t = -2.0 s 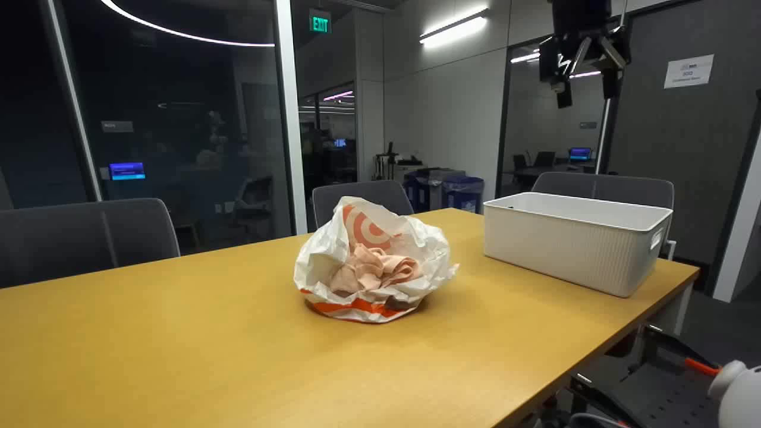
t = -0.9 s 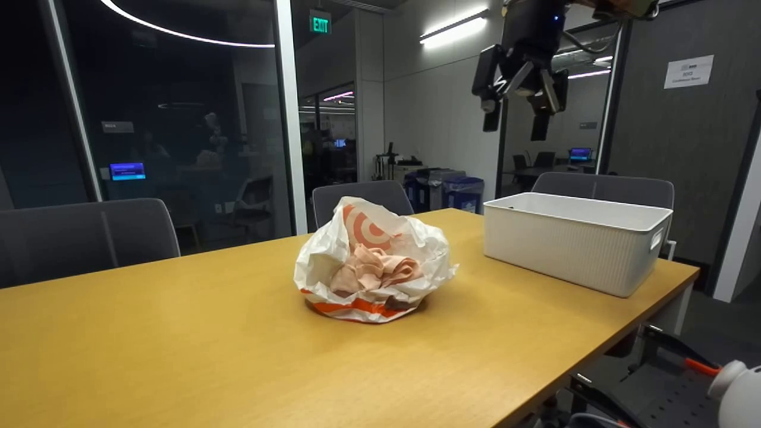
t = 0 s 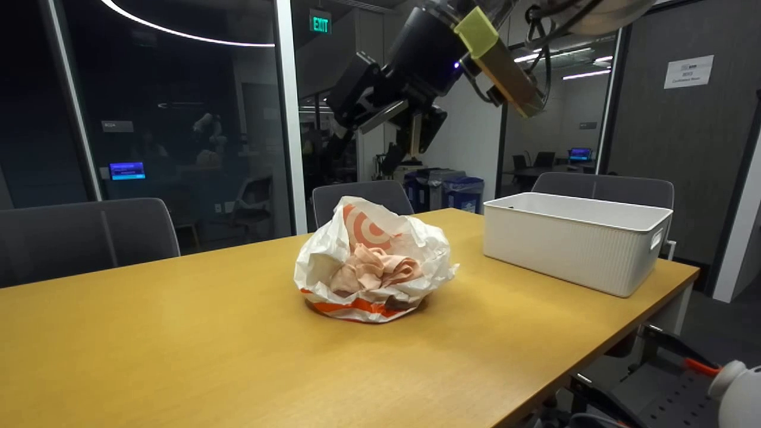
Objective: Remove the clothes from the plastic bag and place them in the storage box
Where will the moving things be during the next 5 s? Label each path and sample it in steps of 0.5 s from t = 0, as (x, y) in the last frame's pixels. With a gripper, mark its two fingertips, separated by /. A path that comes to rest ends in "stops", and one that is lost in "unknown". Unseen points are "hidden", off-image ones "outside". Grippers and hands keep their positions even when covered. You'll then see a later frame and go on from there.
gripper: (382, 174)/(332, 160) (385, 187)/(337, 179) (393, 223)/(353, 235) (382, 217)/(342, 234) (380, 246)/(341, 267) (364, 268)/(328, 287) (361, 273)/(325, 292) (378, 240)/(343, 257) (402, 245)/(368, 265) (377, 270)/(338, 289) (373, 247)/(337, 265)

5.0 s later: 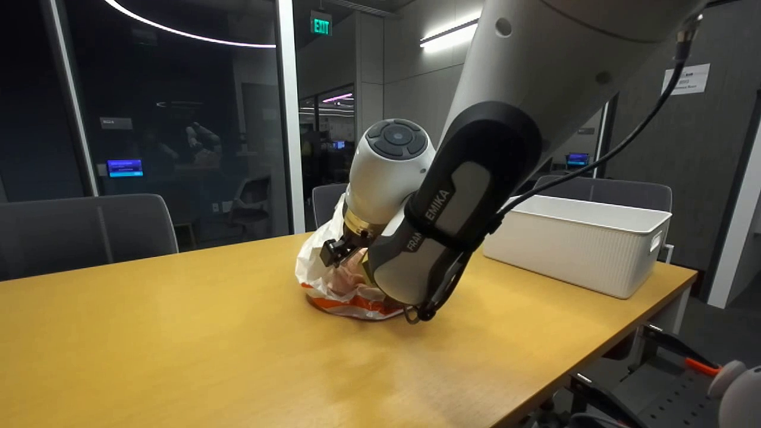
pink cloth: (375, 271) (375, 273) (375, 277) (375, 273) (378, 252) (384, 232) (392, 208) (412, 175) (439, 148) (479, 132) (515, 143)
white and red plastic bag: (373, 262) (373, 262) (373, 262) (375, 260) (378, 254) (379, 253) (378, 253) (381, 252) (389, 253) stops
gripper: (373, 247)/(337, 265) (381, 252)/(348, 273) (371, 270)/(351, 285) (366, 273)/(359, 277) (374, 242)/(367, 245) (384, 219)/(376, 220) (395, 177)/(387, 176) (422, 132)/(414, 130) (451, 101)/(443, 99) (484, 86)/(477, 83) (515, 95)/(508, 93)

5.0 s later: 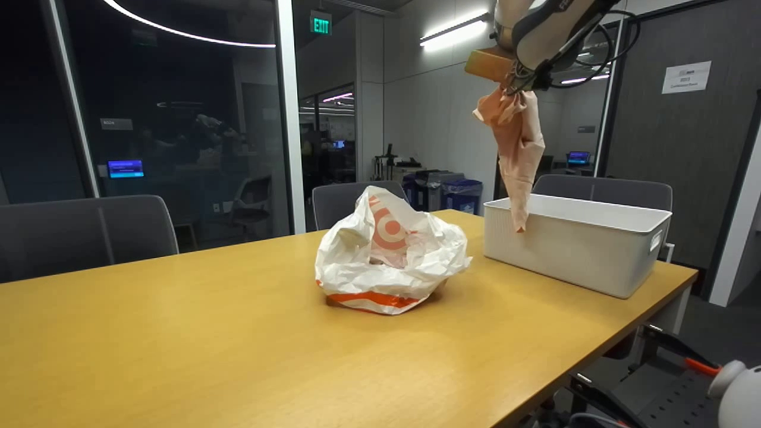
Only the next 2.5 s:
pink cloth: (515, 143) (547, 163) (559, 175) (558, 226) stops
gripper: (515, 95)/(508, 93) (550, 121)/(543, 120) (572, 135)/(555, 134) (572, 138)/(542, 132) (556, 109)/(523, 103) (544, 84)/(506, 77)

